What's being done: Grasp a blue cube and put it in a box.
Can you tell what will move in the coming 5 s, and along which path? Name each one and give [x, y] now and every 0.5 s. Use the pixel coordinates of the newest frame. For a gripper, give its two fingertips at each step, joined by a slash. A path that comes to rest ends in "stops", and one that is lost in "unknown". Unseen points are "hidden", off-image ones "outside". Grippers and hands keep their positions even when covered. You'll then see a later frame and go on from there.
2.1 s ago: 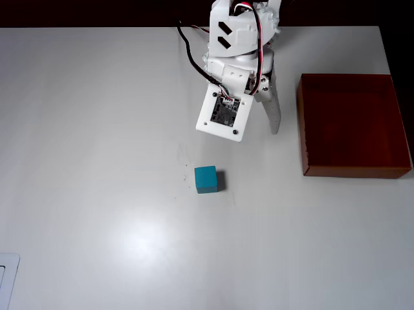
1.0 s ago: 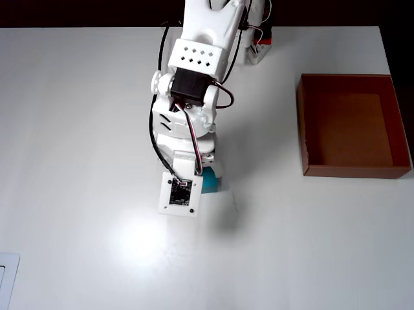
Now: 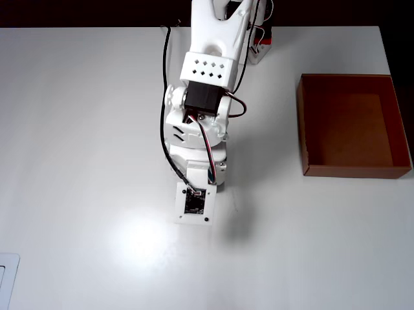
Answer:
blue cube: [206, 180] [205, 180] hidden hidden [349, 94] [355, 107] [357, 116] [355, 120] [353, 123] stops
gripper: [198, 184]/[200, 185] [197, 187]/[199, 188] [211, 183]/[212, 184] [266, 142]/[268, 143] [329, 100]/[332, 101] [343, 103]/[346, 103] [347, 122]/[349, 123] [345, 126]/[347, 126] [343, 126]/[359, 131] [348, 119]/[375, 126] [344, 111]/[370, 116]

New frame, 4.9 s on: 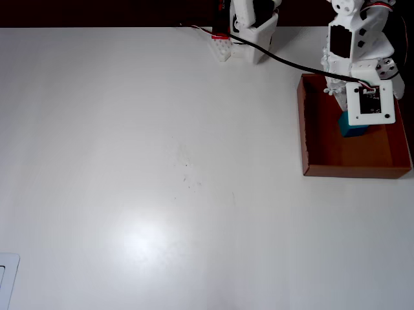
gripper: [348, 111]/[376, 117] [338, 99]/[349, 100] [338, 86]/[339, 86] [321, 90]/[321, 90] [317, 94]/[317, 94] [312, 93]/[312, 93] [312, 93]/[318, 92] stops

